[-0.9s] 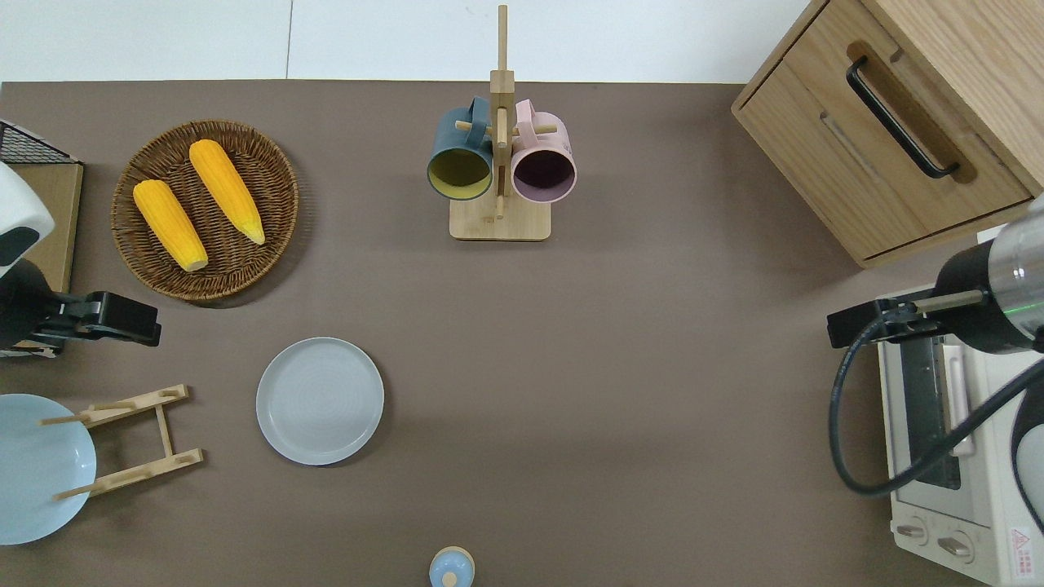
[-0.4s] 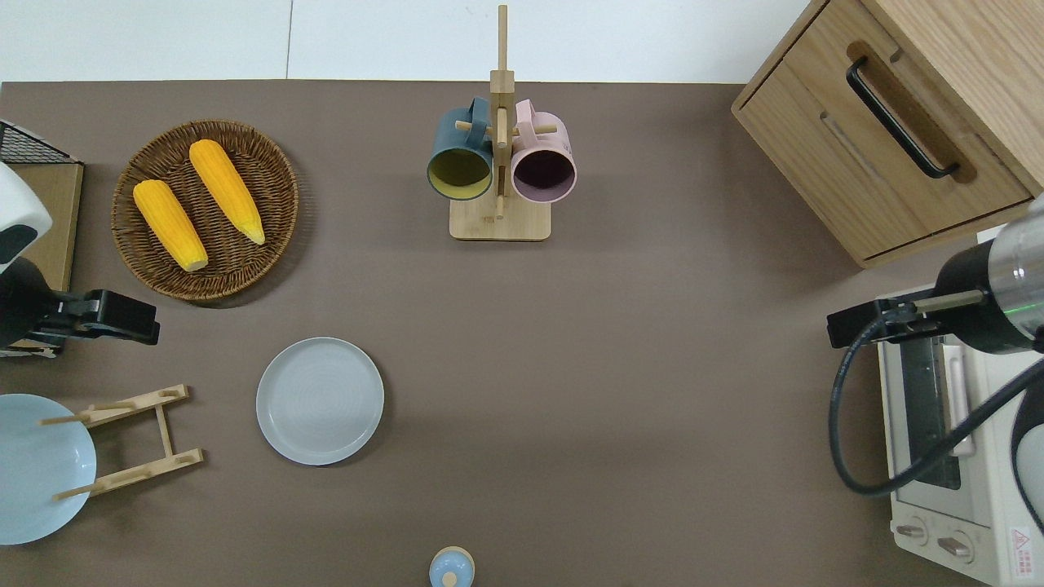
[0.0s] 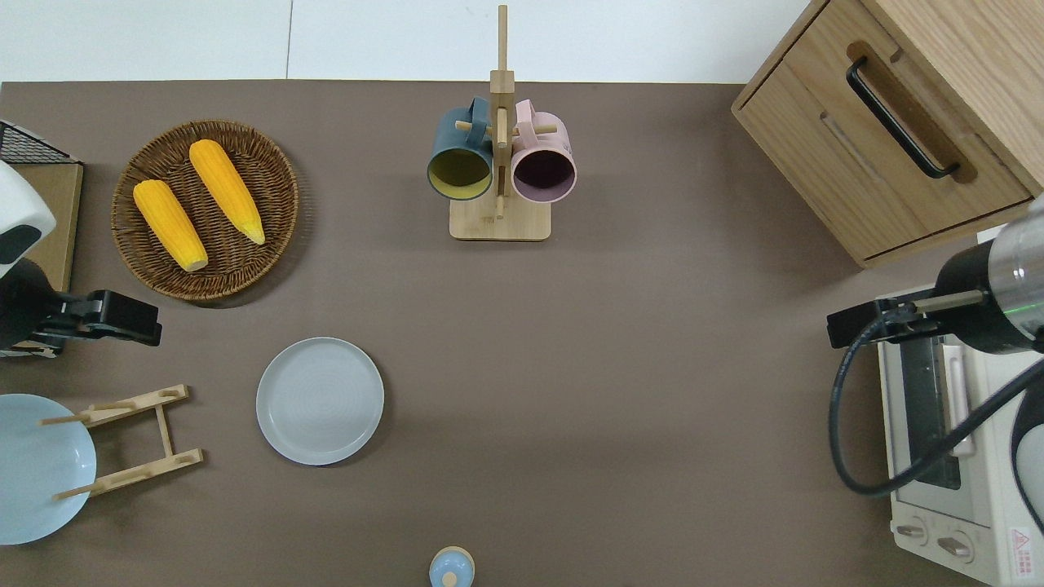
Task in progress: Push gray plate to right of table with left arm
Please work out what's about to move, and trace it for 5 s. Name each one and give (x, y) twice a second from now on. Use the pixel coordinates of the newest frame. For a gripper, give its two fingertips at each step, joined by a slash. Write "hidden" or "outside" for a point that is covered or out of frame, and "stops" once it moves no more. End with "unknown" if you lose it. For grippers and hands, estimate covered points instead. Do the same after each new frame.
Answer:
gray plate: (320, 401) (320, 401) (320, 401) (320, 401) (320, 401) (320, 402) (323, 409) (384, 410) (484, 417) (584, 421) (630, 415)
robot's left gripper: (155, 336)/(66, 338) (175, 361)/(89, 363) (214, 390)/(139, 393) (273, 418)/(212, 421) (288, 425)/(231, 424) (285, 417)/(248, 417) (269, 414)/(265, 414) (313, 411)/(311, 411) (430, 423)/(428, 423) (532, 428)/(529, 429) (575, 422)/(573, 423)

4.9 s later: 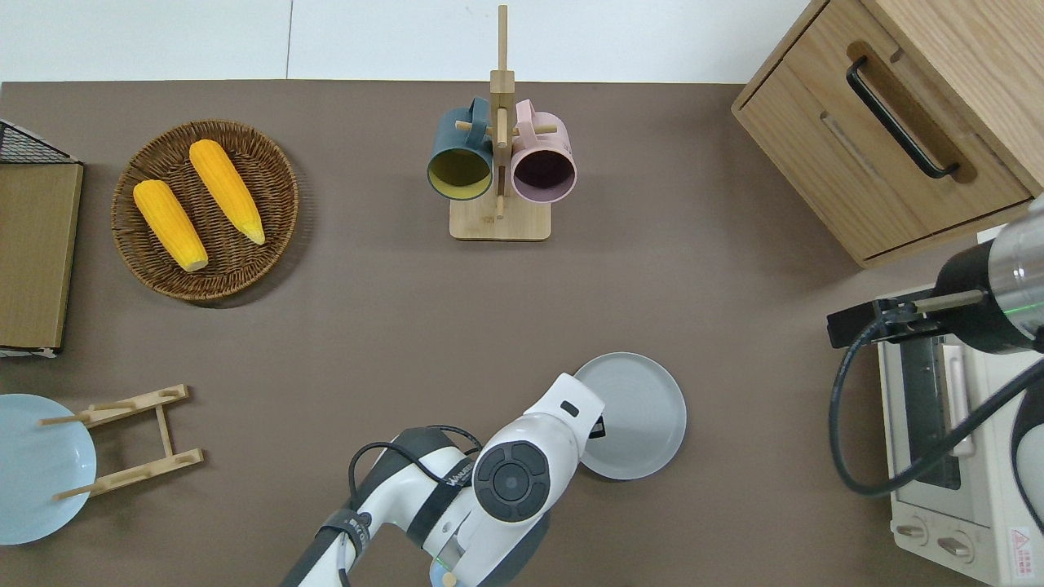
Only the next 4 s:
gray plate: (625, 416) (644, 412) stops
robot's left gripper: (564, 423)/(562, 423) (589, 420)/(586, 420) (603, 416)/(577, 420) (597, 400)/(541, 411) (523, 373)/(463, 380) (431, 359)/(364, 363) (333, 336)/(259, 339) (267, 316)/(182, 320) (201, 311)/(114, 312)

